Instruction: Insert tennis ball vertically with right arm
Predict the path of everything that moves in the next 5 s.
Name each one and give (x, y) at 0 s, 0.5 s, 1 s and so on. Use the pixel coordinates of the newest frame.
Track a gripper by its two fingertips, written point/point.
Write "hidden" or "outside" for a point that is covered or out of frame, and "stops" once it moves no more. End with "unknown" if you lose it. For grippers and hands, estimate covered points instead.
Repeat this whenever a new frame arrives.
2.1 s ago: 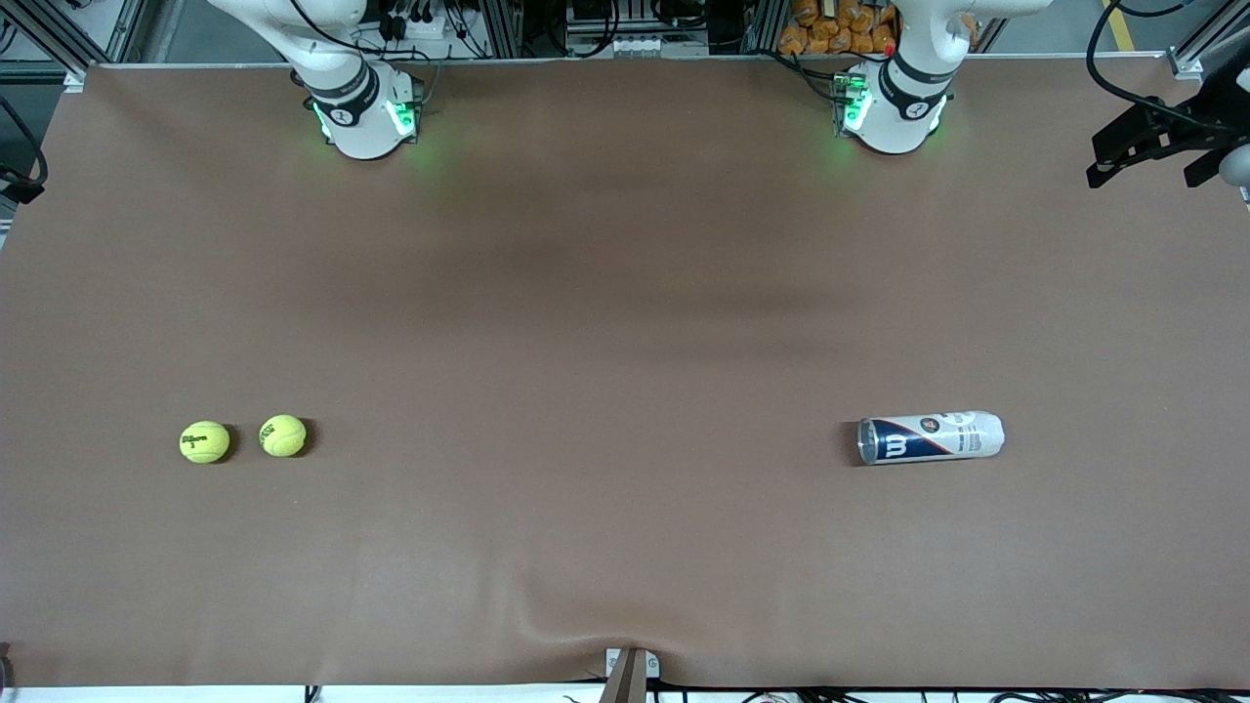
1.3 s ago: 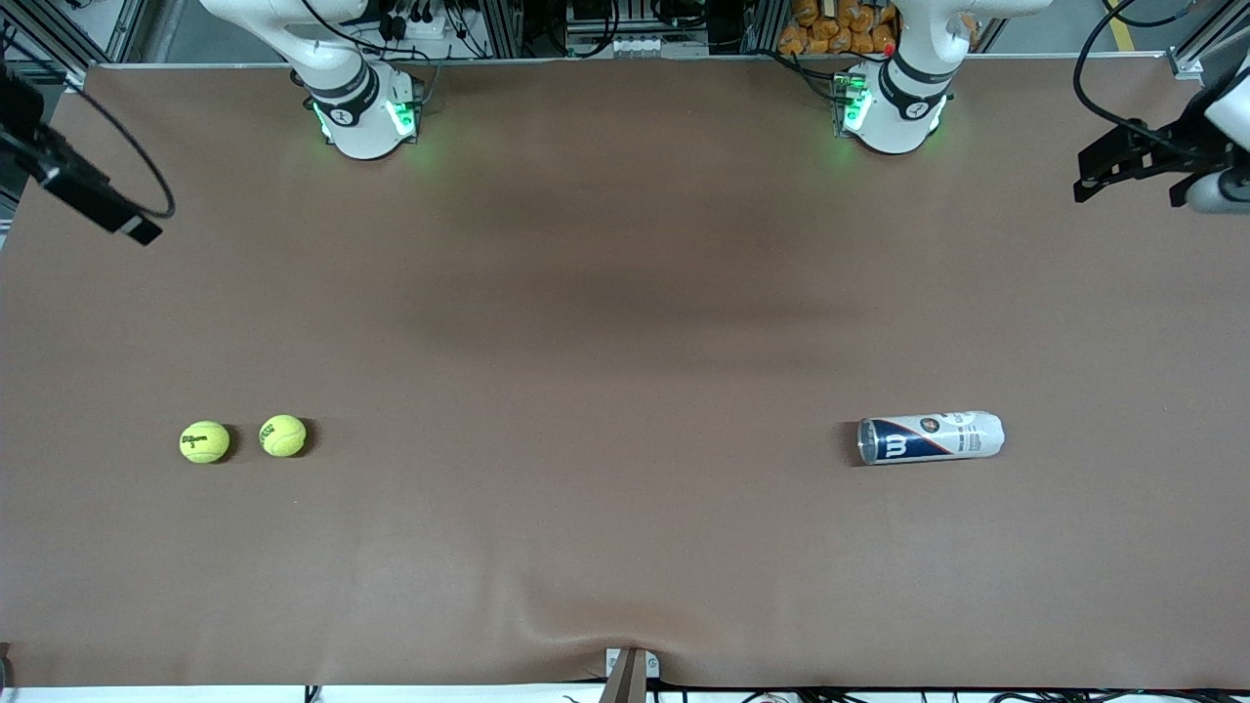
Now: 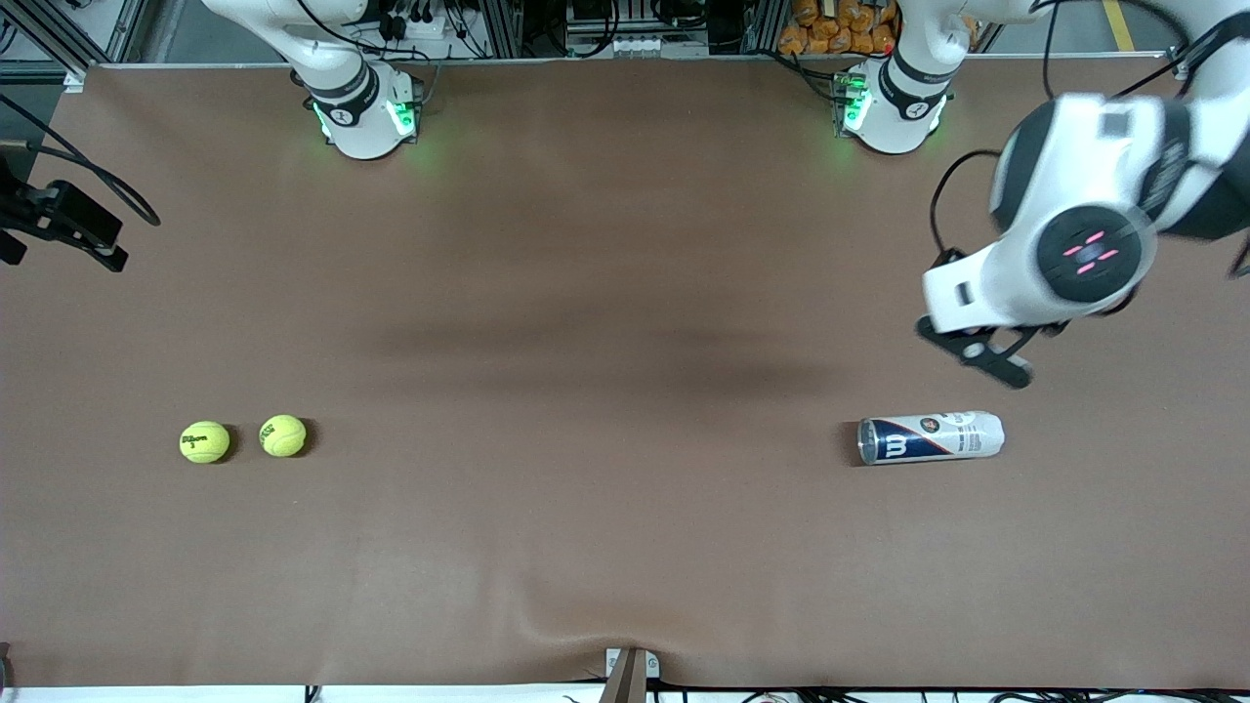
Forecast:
yellow tennis ball: (283, 435) (283, 435) (283, 435) (283, 435) (283, 435) (283, 435) (281, 437) (281, 437) (273, 433) (243, 413) (216, 369)
white and blue tennis ball can: (930, 437) (930, 437) (930, 437) (930, 437) (930, 437) (930, 437) (920, 439) (882, 440) (788, 430) (665, 417) (577, 395)
robot's left gripper: (952, 283)/(1017, 319) (931, 337)/(975, 384) (933, 381)/(958, 433) (930, 397)/(951, 449) (923, 406)/(942, 456) (922, 410)/(939, 454) (921, 418)/(934, 453) (883, 421)/(896, 461) (800, 410)/(819, 451) (661, 396)/(681, 437) (568, 385)/(593, 423)
robot's right gripper: (28, 259)/(122, 265) (61, 284)/(148, 288) (122, 327)/(194, 332) (188, 392)/(250, 394) (227, 435)/(282, 437) (241, 439)/(292, 442) (256, 436)/(306, 439) (263, 436)/(305, 439) (259, 436)/(294, 438) (224, 414)/(264, 416) (194, 367)/(239, 368)

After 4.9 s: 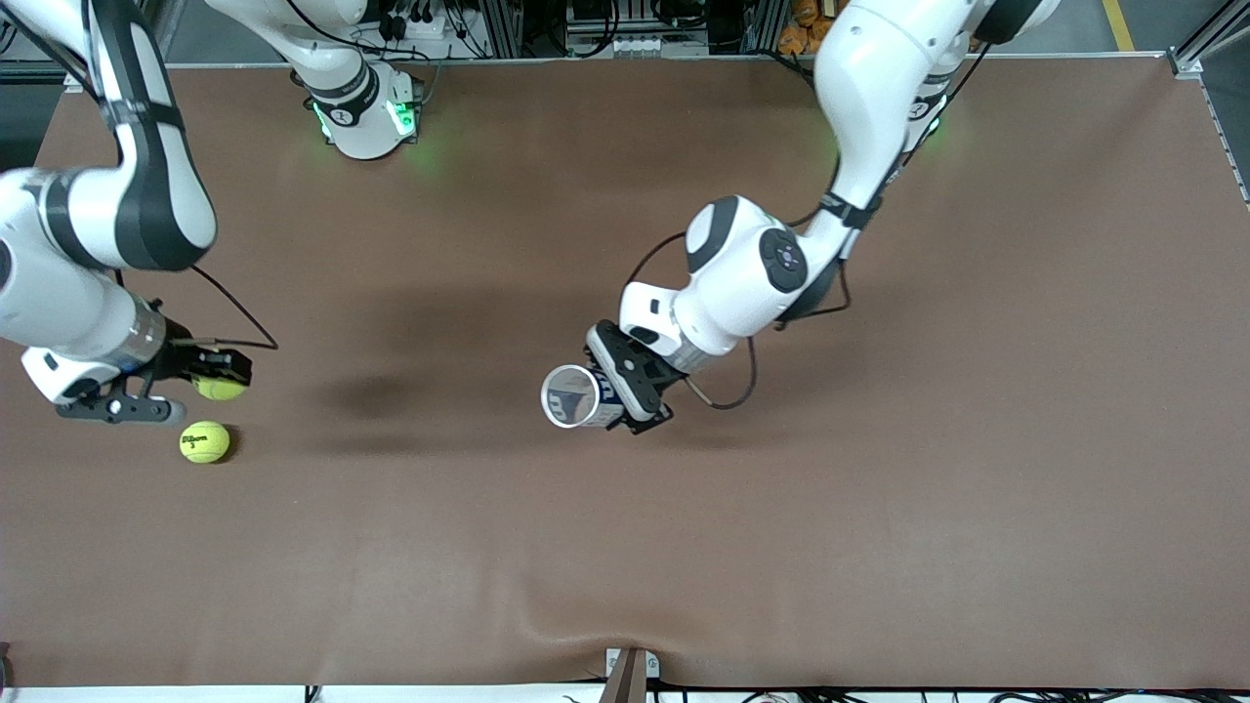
yellow tennis ball: (219, 377) (216, 344) (276, 332) (333, 323) (387, 317) (441, 311) (464, 315) (480, 320) (498, 323) stops
white and blue tennis ball can: (586, 398) (549, 383) (532, 366) (522, 354) (518, 348) (515, 342) stops
robot's left gripper: (582, 386)/(606, 425) (536, 373)/(564, 408) (516, 360)/(546, 390) (500, 352)/(532, 379) (496, 346)/(528, 373) stops
robot's right gripper: (202, 377)/(245, 379) (195, 342)/(242, 342) (260, 331)/(304, 331) (314, 318)/(358, 322) (378, 298)/(423, 305) (431, 298)/(474, 307) (448, 308)/(489, 319) (457, 310)/(498, 321) (478, 311)/(517, 322) (472, 316)/(512, 326) (468, 316)/(518, 329)

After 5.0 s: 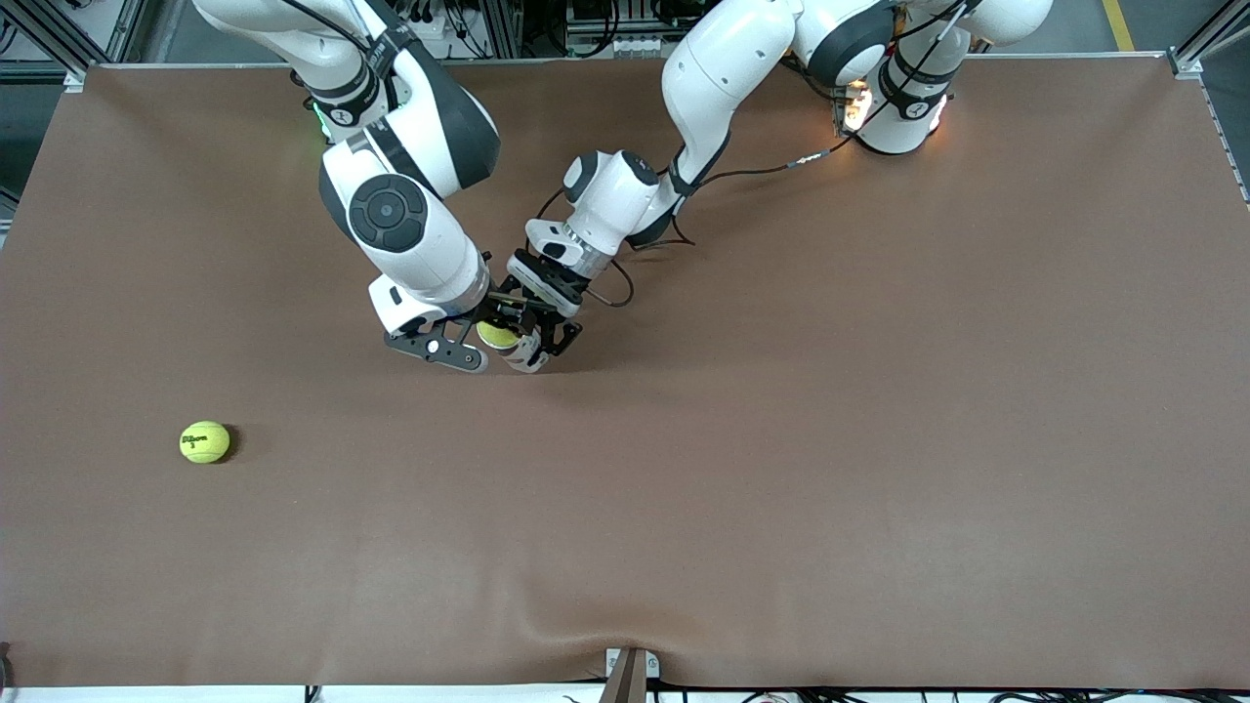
yellow tennis ball: (205, 441) (205, 441) (205, 441) (205, 441) (205, 441) (205, 441) (205, 441) (196, 444) (182, 423) (243, 374) (340, 330)
robot's right gripper: (467, 315)/(518, 329) (444, 320)/(501, 333) (256, 342)/(322, 341) (117, 353)/(187, 349) (106, 404)/(171, 399) (139, 435)/(198, 431) (164, 444)/(218, 441) (173, 447)/(211, 442) (160, 432)/(199, 425) (184, 365)/(228, 359) (328, 322)/(372, 326)

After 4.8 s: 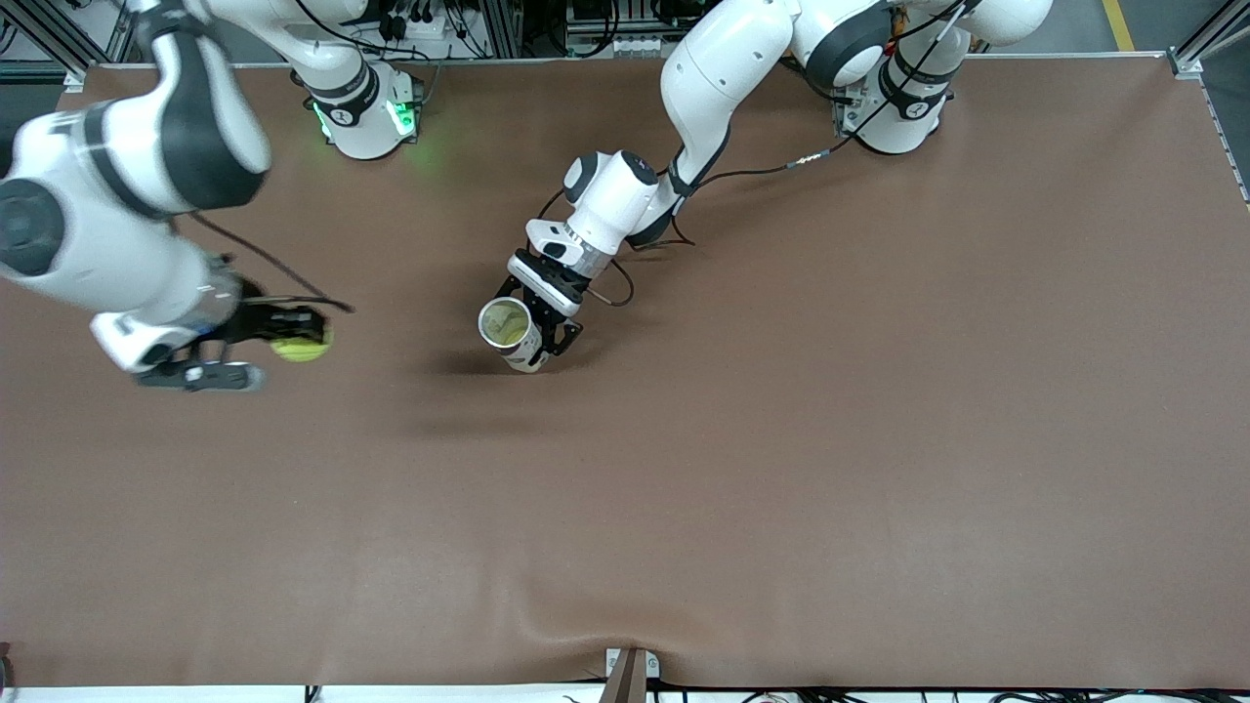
yellow tennis ball: (301, 338) (406, 317) (479, 311) (493, 318) (502, 325) stops
robot's left gripper: (496, 337)/(528, 363) (496, 337)/(528, 363) (496, 337)/(528, 363) (496, 337)/(528, 363) (496, 337)/(529, 363) (497, 335)/(532, 364) (495, 328)/(534, 360) (503, 317)/(542, 347) (512, 307)/(550, 338) (521, 298)/(558, 334) (561, 298)/(596, 341)
robot's right gripper: (274, 336)/(318, 337) (385, 310)/(427, 317) (461, 303)/(501, 313) (478, 309)/(516, 319) (469, 305)/(522, 321) (435, 305)/(493, 322) (244, 289)/(315, 294) (83, 292)/(165, 297) (75, 297)/(160, 295) (66, 298)/(152, 298) (75, 282)/(158, 283)

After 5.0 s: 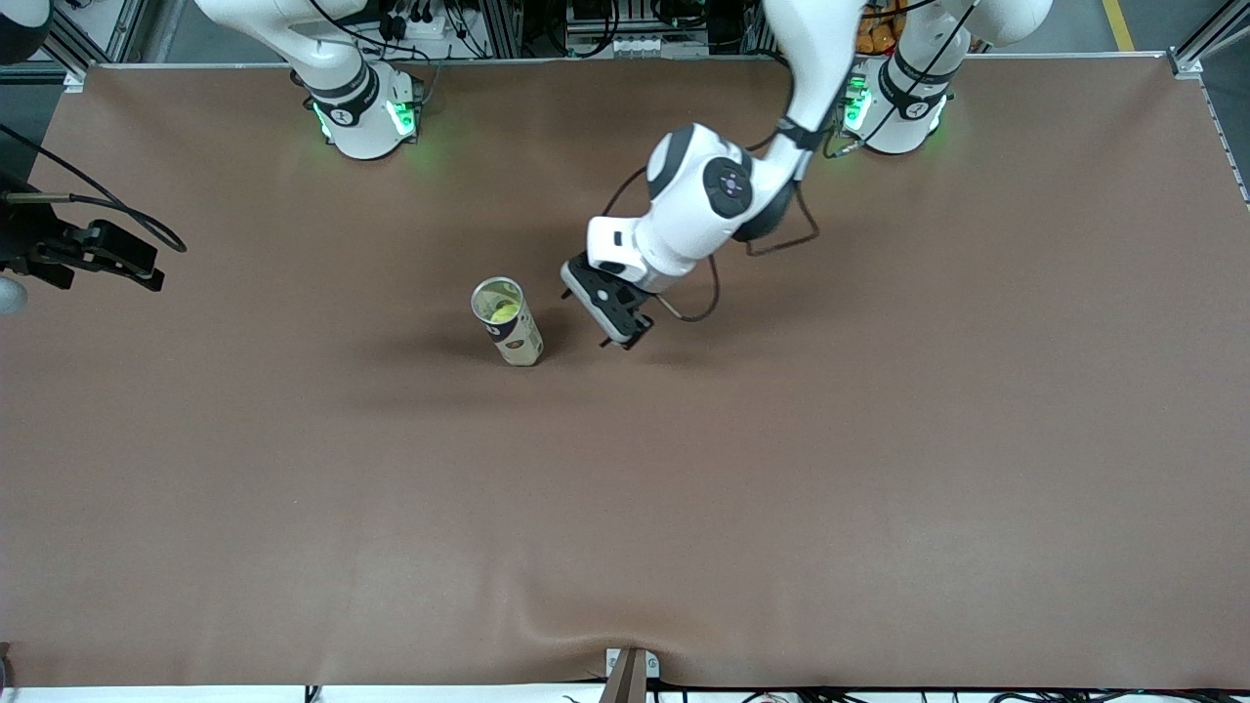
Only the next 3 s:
robot's left gripper: (566, 298)/(602, 342) (664, 314)/(711, 354) (865, 364)/(927, 390) (980, 318)/(1058, 328) (1059, 274)/(1147, 280) (1058, 259)/(1144, 262) (1044, 253)/(1127, 254)

